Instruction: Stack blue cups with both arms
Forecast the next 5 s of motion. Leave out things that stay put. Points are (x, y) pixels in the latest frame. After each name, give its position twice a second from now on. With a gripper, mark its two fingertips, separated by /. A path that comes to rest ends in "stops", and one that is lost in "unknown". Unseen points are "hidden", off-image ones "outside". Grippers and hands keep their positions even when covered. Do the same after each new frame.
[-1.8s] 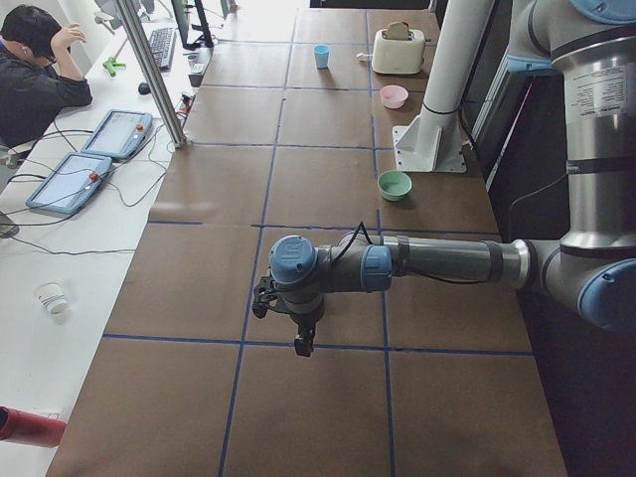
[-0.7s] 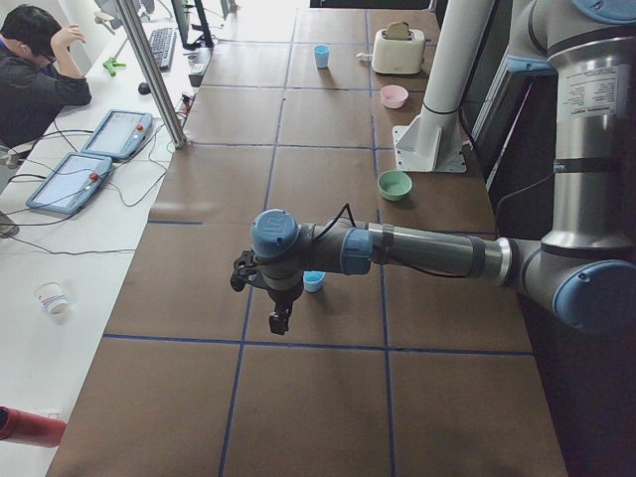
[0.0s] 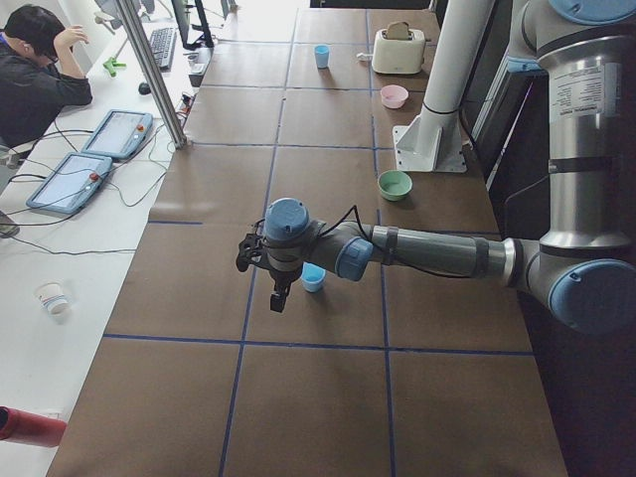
light blue cup: (313, 277) (313, 277) (313, 277) (313, 277) (313, 277) (306, 242) (303, 194) (306, 144) (309, 142) (312, 139) hidden
robot's left gripper: (281, 307)/(291, 276) (296, 295)/(300, 267) (307, 298)/(310, 271) (313, 299)/(315, 276) (315, 288)/(315, 285) (312, 258)/(312, 257) (292, 190)/(292, 190) (304, 148)/(304, 148) (311, 138)/(312, 138) (314, 142)/(315, 138) (308, 140)/(312, 124)

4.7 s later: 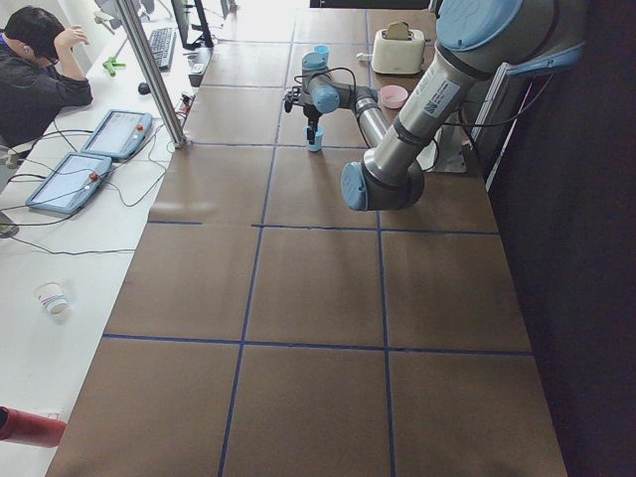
light blue cup: (321, 57) (321, 57) (321, 57) (321, 57) (321, 57) (321, 57) (321, 57) (321, 56) (322, 56) (317, 65) (309, 78)
robot's left gripper: (313, 142)/(315, 132) (302, 147)/(308, 130) (273, 203)/(286, 184) (269, 290)/(282, 261) (303, 338)/(313, 304) (310, 340)/(319, 305) stops
robot's right gripper: (323, 10)/(322, 3) (322, 9)/(320, 2) (321, 11)/(319, 4) (319, 13)/(317, 7) (317, 18)/(316, 12) (317, 34)/(316, 26) (318, 48)/(317, 40) (322, 55)/(321, 47) (322, 55)/(321, 53) (317, 55)/(317, 54) (304, 67)/(304, 66)

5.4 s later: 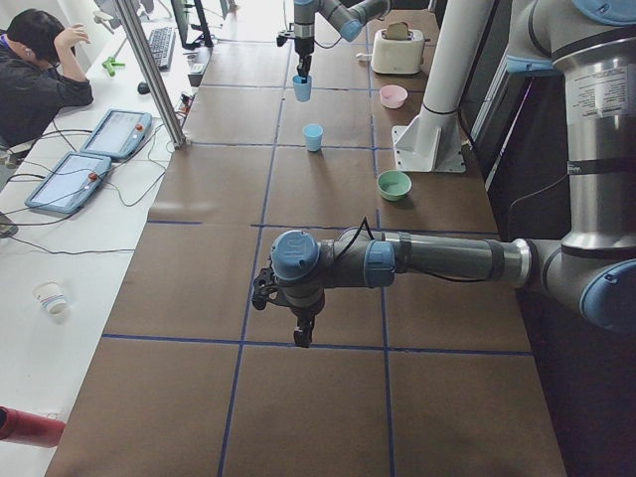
light blue cup: (302, 88) (313, 109) (314, 116) (315, 120) (314, 126) (313, 134) stops
robot's right gripper: (304, 85)/(304, 84) (314, 106)/(314, 105) (314, 116)/(314, 116) (315, 117)/(316, 117) (317, 119)/(318, 118) (312, 119)/(318, 109) (293, 92)/(297, 81) (295, 47)/(293, 37) (315, 14)/(311, 6) (333, 7)/outside (334, 7)/(331, 0)

